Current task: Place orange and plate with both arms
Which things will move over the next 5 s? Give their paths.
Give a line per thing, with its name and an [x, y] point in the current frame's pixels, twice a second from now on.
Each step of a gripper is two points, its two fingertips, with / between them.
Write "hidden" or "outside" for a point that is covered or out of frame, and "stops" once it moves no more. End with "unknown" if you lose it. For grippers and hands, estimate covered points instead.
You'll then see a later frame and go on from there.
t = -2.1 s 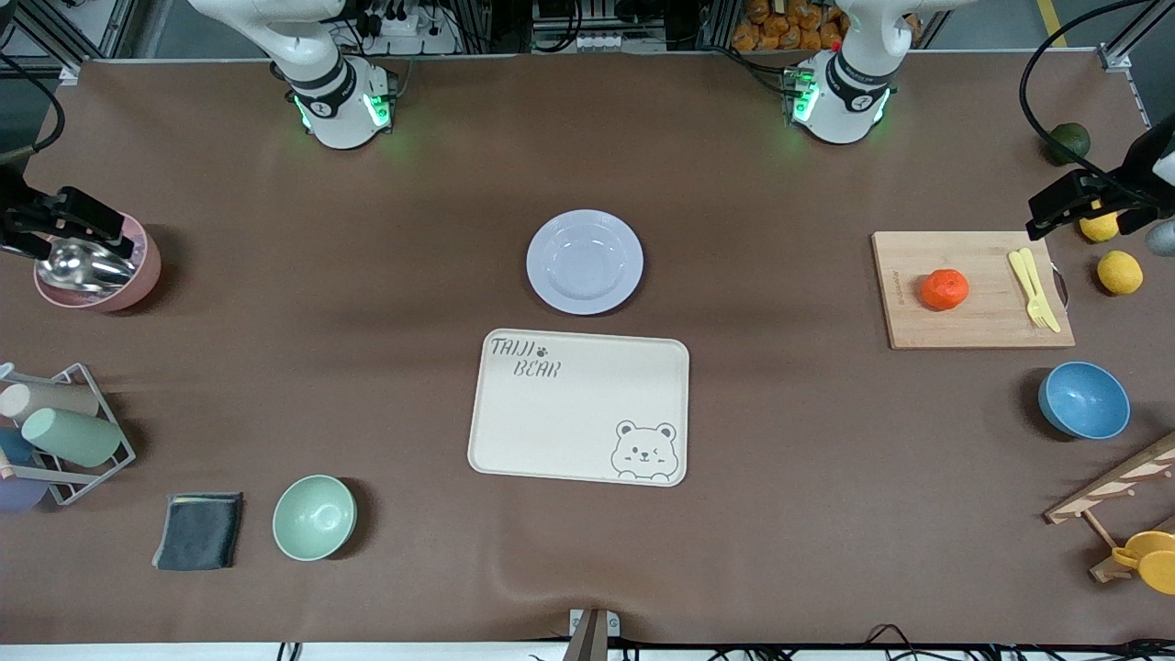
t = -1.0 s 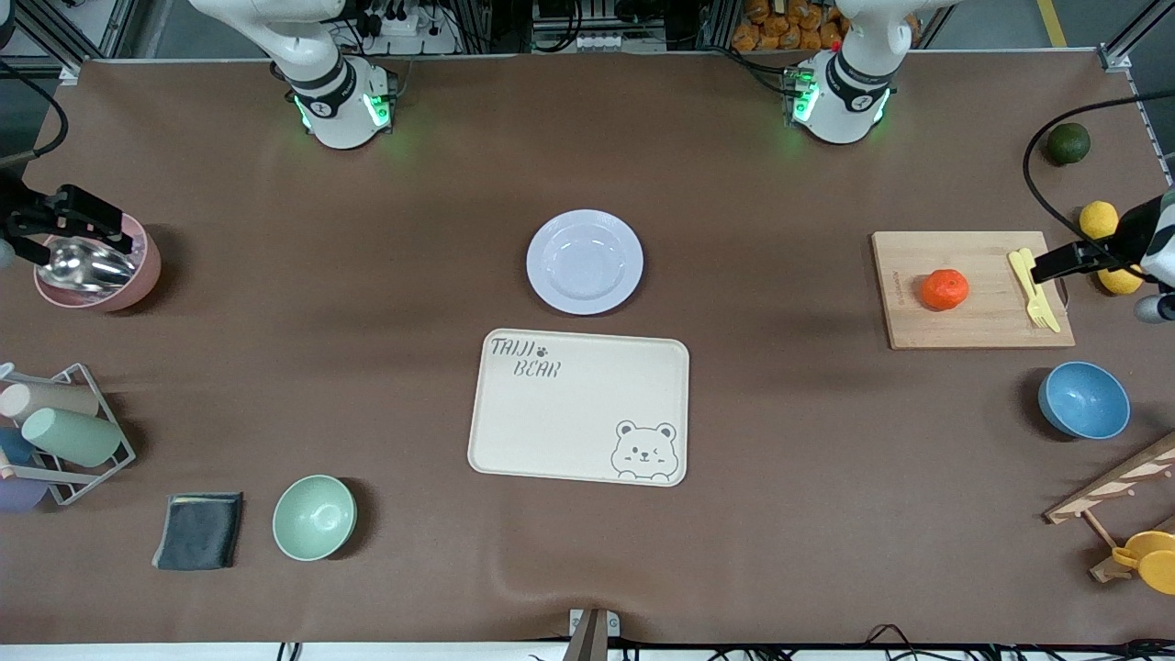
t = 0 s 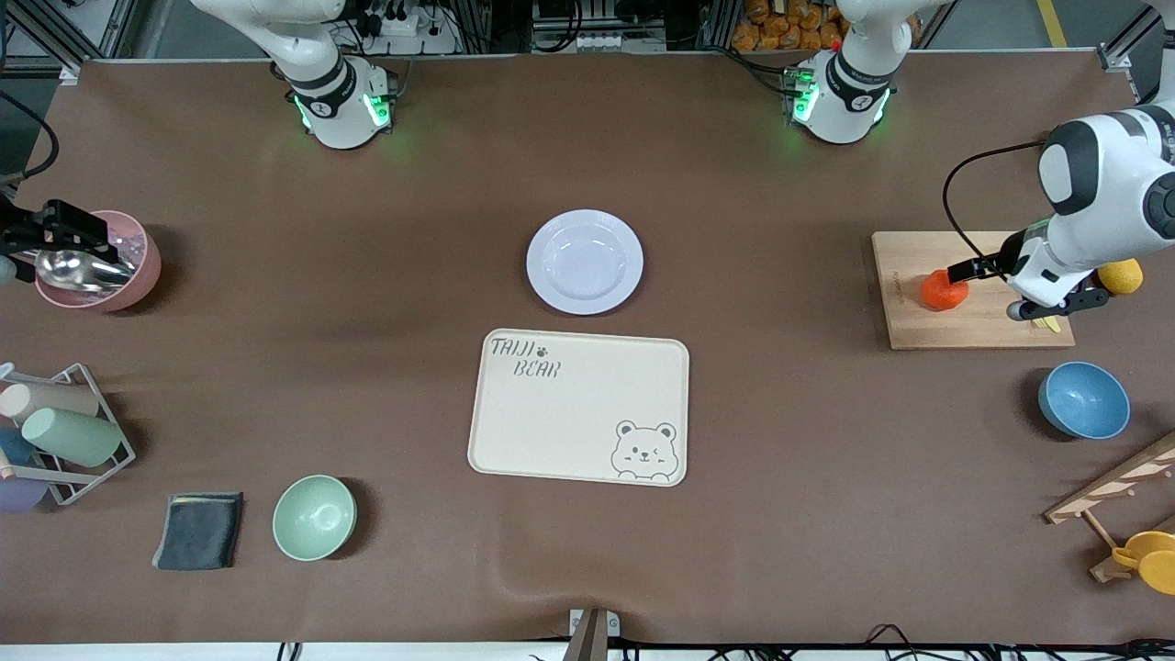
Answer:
orange: [944, 288] [944, 288] [944, 288] [944, 288] [899, 289] [833, 290] [768, 292] hidden hidden hidden hidden
robot's left gripper: [954, 279]/[1004, 268] [944, 284]/[991, 274] [933, 287]/[978, 277] [926, 289]/[971, 279] [927, 292]/[960, 285] [897, 317]/[933, 312] [762, 306]/[799, 295] [627, 275]/[659, 259] [577, 271]/[606, 252] [567, 279]/[601, 254] [560, 289]/[595, 259]
robot's right gripper: [35, 274]/[112, 257] [110, 263]/[166, 251] [192, 256]/[226, 253] [256, 266]/[283, 271] [275, 271]/[299, 278] [293, 281]/[314, 281] [328, 294]/[345, 293] [396, 301]/[414, 296] [420, 296]/[437, 289] [459, 296]/[479, 288] [468, 300]/[484, 289]

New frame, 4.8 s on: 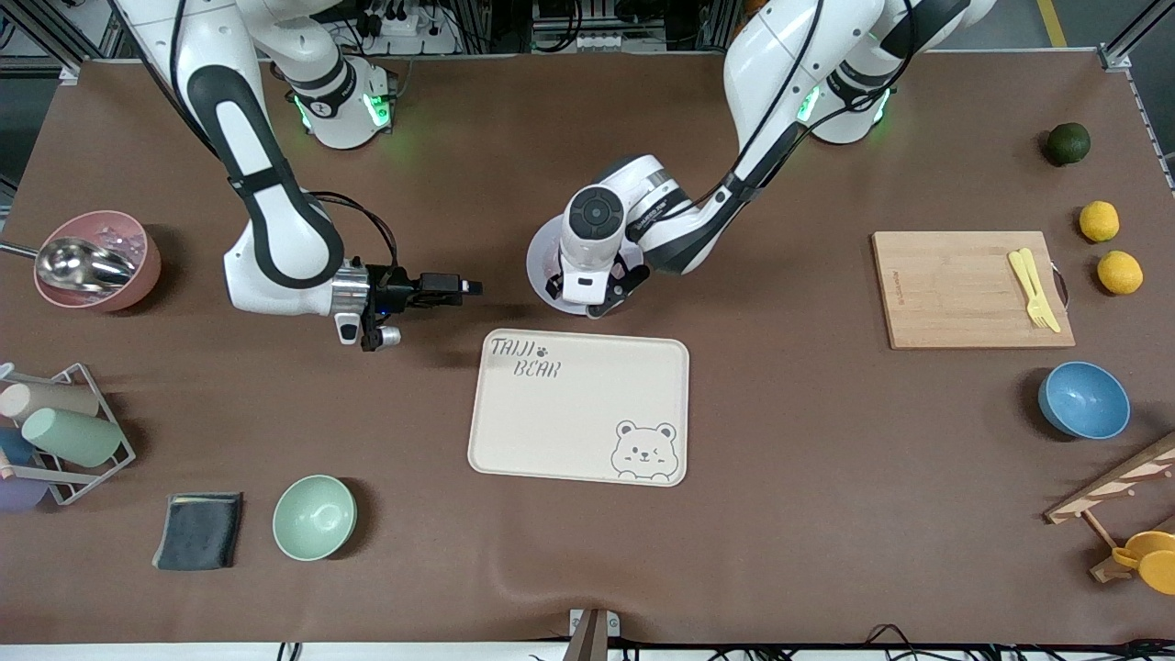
orange: hidden [582, 272] [582, 272] [582, 272] [582, 272] [591, 277] [608, 279] [619, 295] [600, 353] [599, 400] [597, 410]
pale lavender plate: [584, 261] [584, 261] [584, 261] [584, 261] [584, 261] [588, 261] [591, 267] [600, 281] [587, 336] [588, 383] [588, 395]
robot's left gripper: [563, 288]/[598, 260] [572, 294]/[609, 261] [684, 341]/[731, 310] [864, 344]/[928, 324] [987, 313]/[1061, 300] [1012, 281]/[1089, 269] [1002, 258]/[1081, 247] [998, 250]/[1077, 241] stops
robot's right gripper: [463, 298]/[482, 288] [480, 299]/[497, 288] [503, 295]/[518, 285] [513, 296]/[524, 288] [534, 289]/[543, 283] [546, 284]/[547, 283] [548, 287]/[549, 286] [551, 293]/[551, 293] [536, 349]/[537, 349] [531, 400]/[531, 400] [541, 408]/[542, 407]

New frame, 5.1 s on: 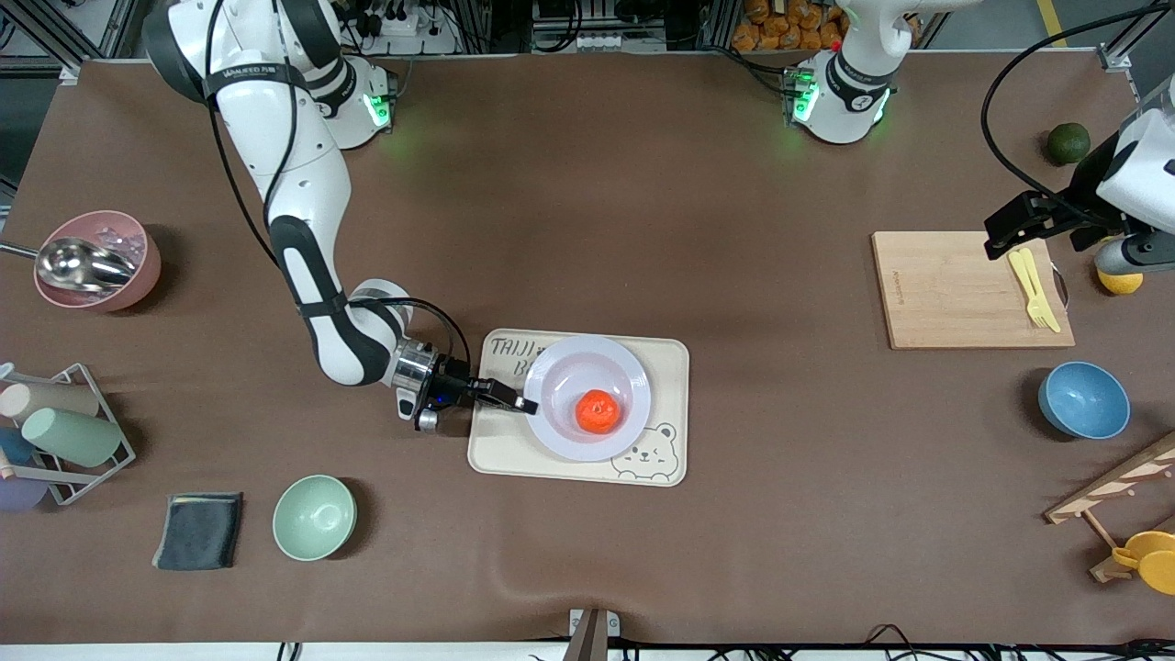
robot's right gripper: [538, 410]/[538, 409] [530, 413]/[532, 411] [523, 411]/[531, 406] [523, 405]/[532, 407] [504, 405]/[518, 411] [474, 406]/[488, 416] [408, 404]/[429, 414] [291, 402]/[318, 410] [137, 381]/[182, 379] [19, 312]/[84, 306] outside/[46, 263]

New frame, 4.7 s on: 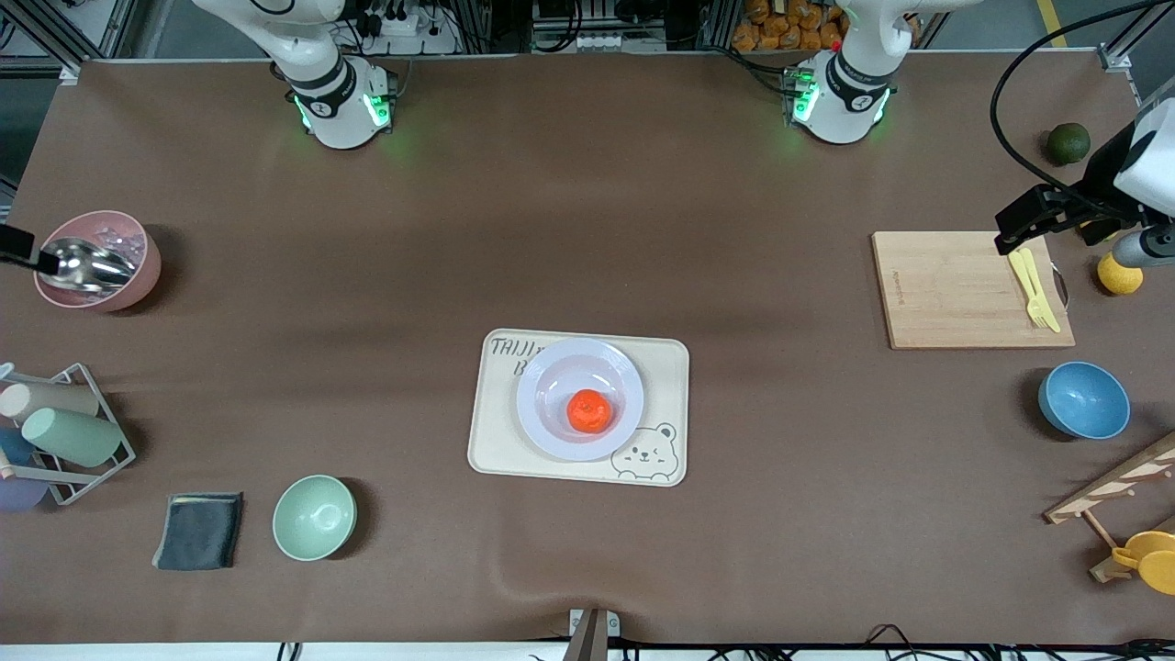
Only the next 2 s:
robot's left gripper: [1003, 248]/[1082, 238] [1014, 248]/[1094, 238] [1021, 244]/[1100, 236] stops
robot's right gripper: outside/[54, 266] outside/[63, 271] [98, 302]/[165, 299] [88, 286]/[156, 284] [68, 267]/[135, 268]

